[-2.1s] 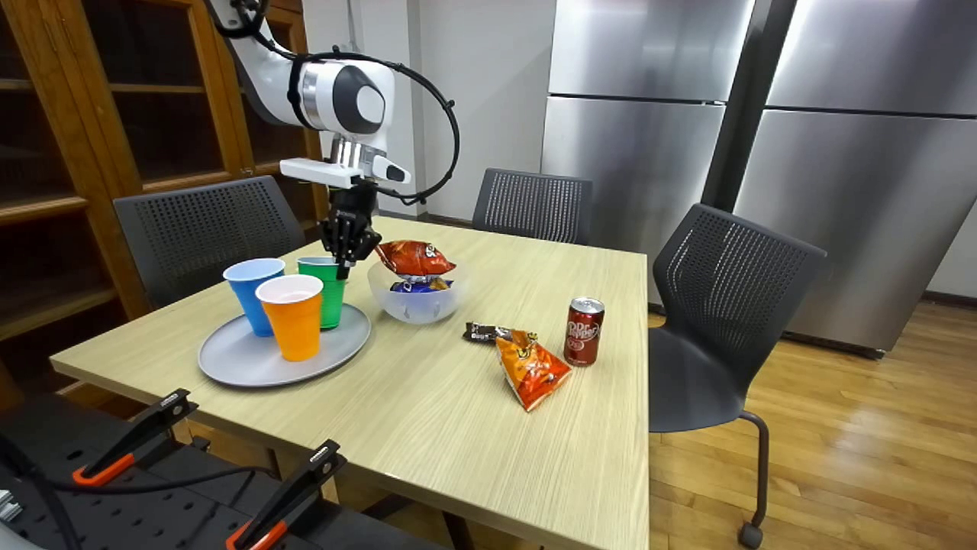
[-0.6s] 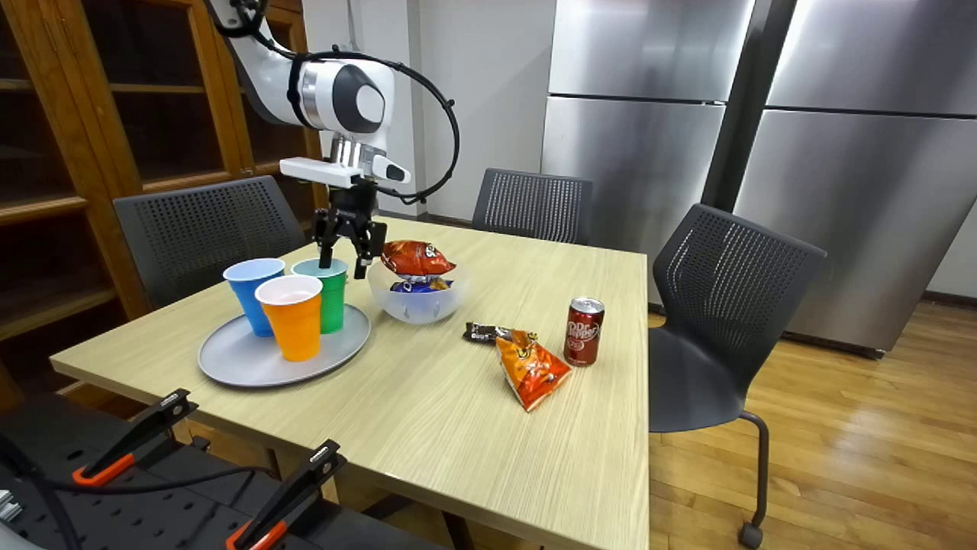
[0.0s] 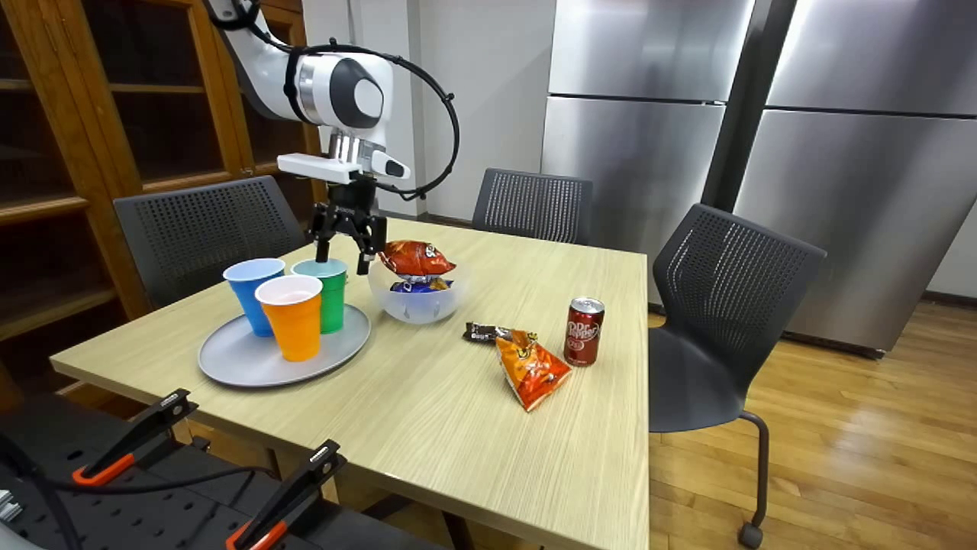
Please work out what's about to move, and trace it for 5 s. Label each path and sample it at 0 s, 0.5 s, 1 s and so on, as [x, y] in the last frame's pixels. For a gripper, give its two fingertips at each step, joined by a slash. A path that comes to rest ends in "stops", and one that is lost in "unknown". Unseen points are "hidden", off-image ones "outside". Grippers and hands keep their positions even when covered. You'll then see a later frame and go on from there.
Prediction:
gripper: [362, 274]/[323, 263] [366, 257]/[326, 245] [394, 248]/[352, 235] [447, 260]/[402, 241] [497, 274]/[451, 252] [515, 299]/[470, 275] [527, 312]/[483, 288] [528, 313]/[484, 289] [533, 325]/[487, 302] [543, 336]/[494, 314] [551, 347]/[501, 322]

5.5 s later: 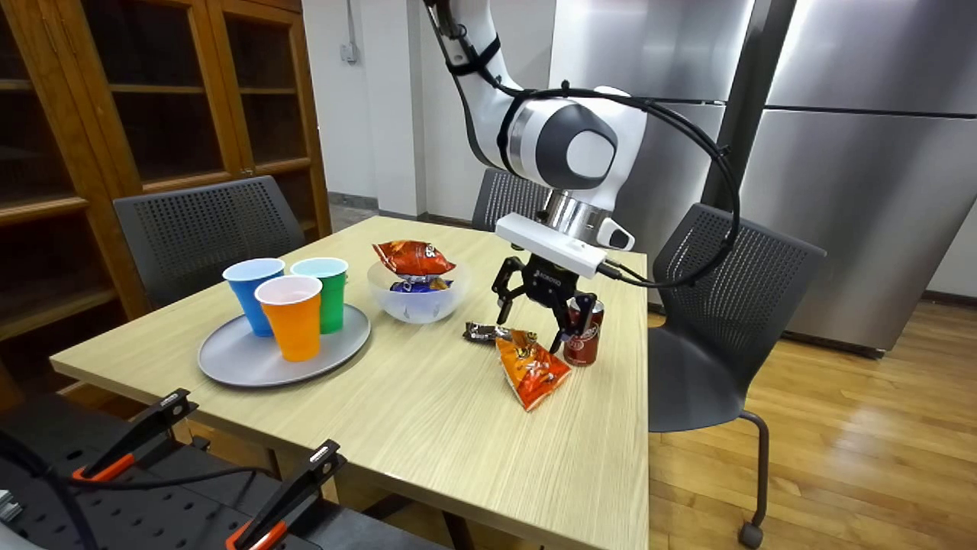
orange chip bag: [530, 368] [530, 368] [530, 368] [527, 367] [526, 366] [528, 365] [526, 357] [510, 335] [485, 309] [455, 286] [425, 264]
gripper: [552, 353]/[502, 328] [553, 356]/[504, 330] [540, 356]/[514, 342] [527, 353]/[526, 352] [526, 354]/[526, 354] [532, 354]/[532, 354] [530, 342]/[530, 342] [514, 322]/[513, 322] [490, 291]/[490, 291] [459, 261]/[458, 261] [428, 247]/[427, 247]

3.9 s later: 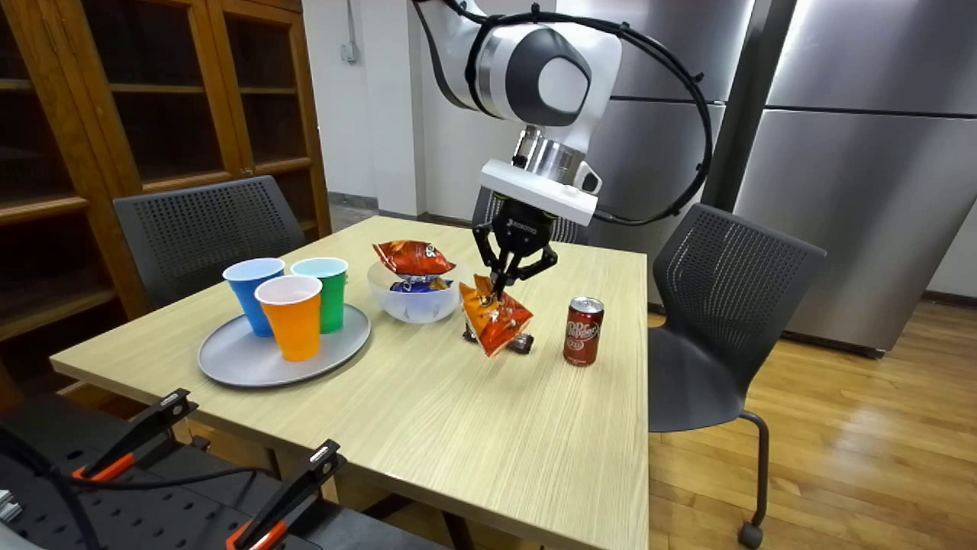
orange chip bag: [493, 315] [463, 292] [433, 270] [412, 254] [414, 255] [418, 257] [425, 262] [431, 267] stops
gripper: [497, 300]/[496, 300] [467, 268]/[467, 267] [436, 250]/[436, 250] [410, 236]/[410, 236] [415, 232]/[415, 232] [420, 248]/[420, 248] [438, 255]/[435, 254] [461, 256]/[430, 250] [481, 242]/[435, 236] [490, 223]/[442, 219] [489, 222]/[441, 219]

